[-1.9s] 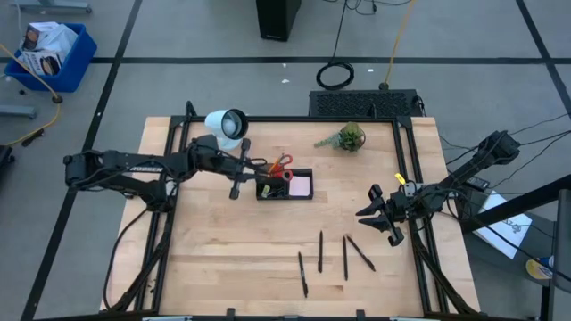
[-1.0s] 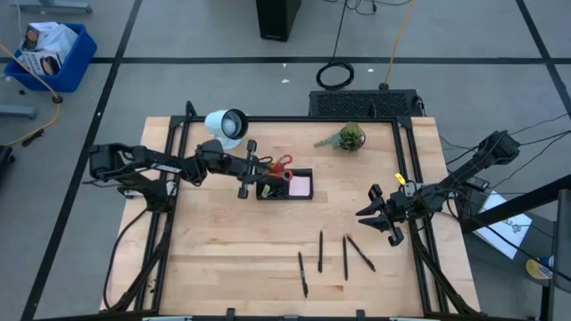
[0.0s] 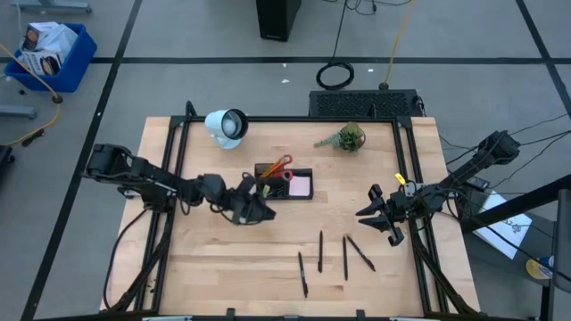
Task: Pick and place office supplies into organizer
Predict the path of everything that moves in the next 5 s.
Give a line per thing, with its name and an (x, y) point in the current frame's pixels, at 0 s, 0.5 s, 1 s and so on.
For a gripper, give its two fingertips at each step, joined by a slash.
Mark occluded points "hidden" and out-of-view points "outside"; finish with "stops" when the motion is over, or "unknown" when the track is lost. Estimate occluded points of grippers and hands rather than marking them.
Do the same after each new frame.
robot's left gripper: (277, 214)/(274, 217) (271, 221)/(271, 227) (268, 236)/(267, 244) (268, 237)/(266, 245) (245, 220)/(243, 228) (234, 212)/(232, 220) (234, 208)/(233, 216) (234, 206)/(233, 214) (234, 204)/(233, 211) stops
robot's right gripper: (358, 220)/(356, 215) (358, 220)/(356, 215) (358, 220)/(356, 215) (358, 211)/(357, 206) (350, 217)/(349, 212) (341, 223)/(342, 217) (342, 238)/(344, 233) (331, 252)/(331, 252) (337, 262)/(337, 261) (334, 248)/(334, 247) (327, 261)/(327, 261)

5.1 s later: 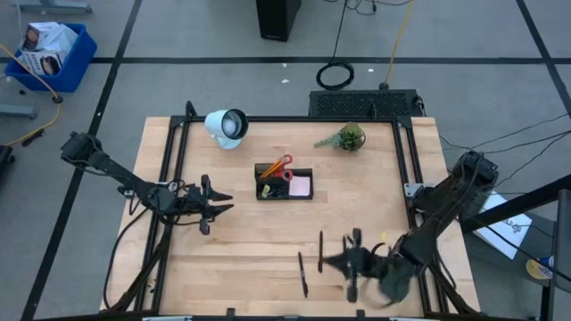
robot's right gripper: (322, 263)/(322, 263) (375, 248)/(375, 248) (374, 262)/(374, 262) (376, 275)/(376, 275) (372, 272)/(372, 272) (377, 265)/(379, 264) (366, 267)/(374, 263) stops

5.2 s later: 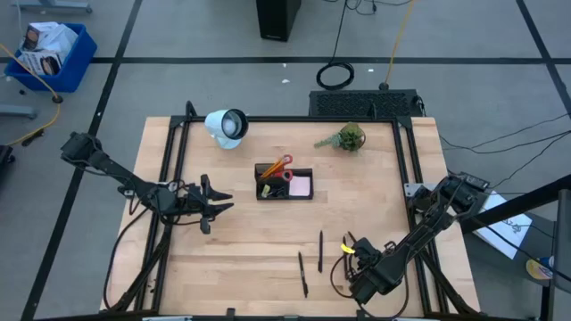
black pen: (361, 250) (333, 238) (294, 228) (289, 220) (285, 236) (286, 236) (286, 234) (284, 226) (284, 222) stops
robot's left gripper: (234, 197)/(234, 204) (234, 197)/(234, 204) (234, 197)/(234, 204) (234, 197)/(234, 204) (233, 193)/(233, 200) (233, 196)/(233, 203) (243, 211)/(243, 219) (259, 209)/(259, 213) (271, 213)/(271, 216) (280, 214)/(278, 216) (285, 211)/(283, 213)
robot's right gripper: (369, 262)/(371, 261) (340, 251)/(342, 249) (300, 239)/(301, 237) (293, 225)/(294, 223) (287, 244)/(288, 242) (290, 248)/(290, 246) (290, 252)/(290, 251) (287, 244)/(288, 243) (284, 234)/(284, 234) stops

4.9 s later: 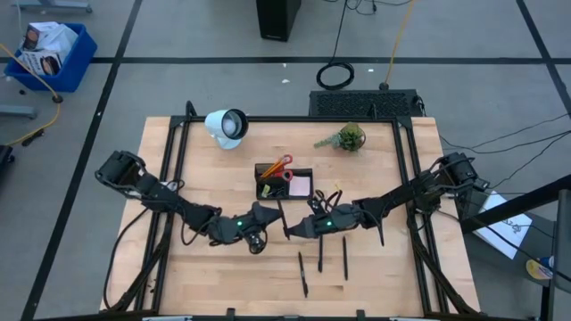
black pen: (283, 218) (282, 218) (281, 217) (279, 223) (276, 232) (275, 238) (275, 238) (275, 238) (274, 238) (274, 237) (273, 229)
robot's left gripper: (284, 212)/(283, 214) (287, 208)/(285, 211) (286, 211)/(285, 212) (282, 213)/(282, 215) (281, 237)/(281, 239) (280, 242)/(280, 244) stops
robot's right gripper: (284, 231)/(284, 231) (283, 230)/(284, 230) (282, 230)/(283, 230) (287, 248)/(286, 245) (288, 252)/(287, 245) (283, 234)/(283, 228) (283, 238)/(281, 225) (272, 239)/(270, 224) (271, 237)/(270, 230) stops

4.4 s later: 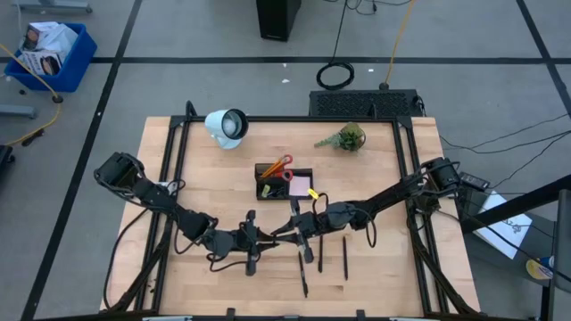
black pen: (274, 238) (273, 231) (272, 223) (261, 182) (259, 164) (259, 169) (267, 175) stops
robot's left gripper: (280, 242)/(280, 244) (281, 241)/(281, 244) (273, 227)/(274, 244) (247, 209)/(248, 228) (245, 208)/(245, 227) (245, 211)/(244, 229) stops
robot's right gripper: (271, 237)/(270, 235) (271, 235)/(270, 233) (270, 231)/(269, 228) (266, 191)/(267, 189) (255, 157)/(256, 154) (251, 166)/(252, 162) (246, 193)/(248, 178) (262, 272)/(257, 255) (264, 267)/(264, 251) (299, 250)/(308, 238) (318, 300)/(322, 284)

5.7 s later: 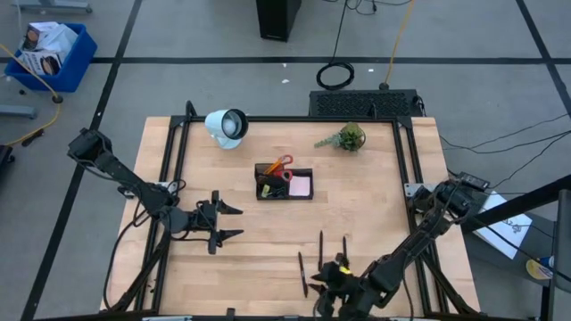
black pen: (345, 258) (345, 258) (345, 258) (345, 258) (345, 258) (346, 258) (347, 257) (347, 257) (341, 245) (321, 238) (304, 238)
robot's right gripper: (307, 287)/(309, 281) (343, 272)/(346, 269) (346, 271)/(350, 267) (337, 281)/(349, 274) (344, 279)/(354, 274) (356, 271)/(364, 267) (359, 265)/(363, 262) (360, 261)/(360, 260) (355, 254)/(355, 253) (332, 246)/(333, 245) (297, 248)/(298, 247)

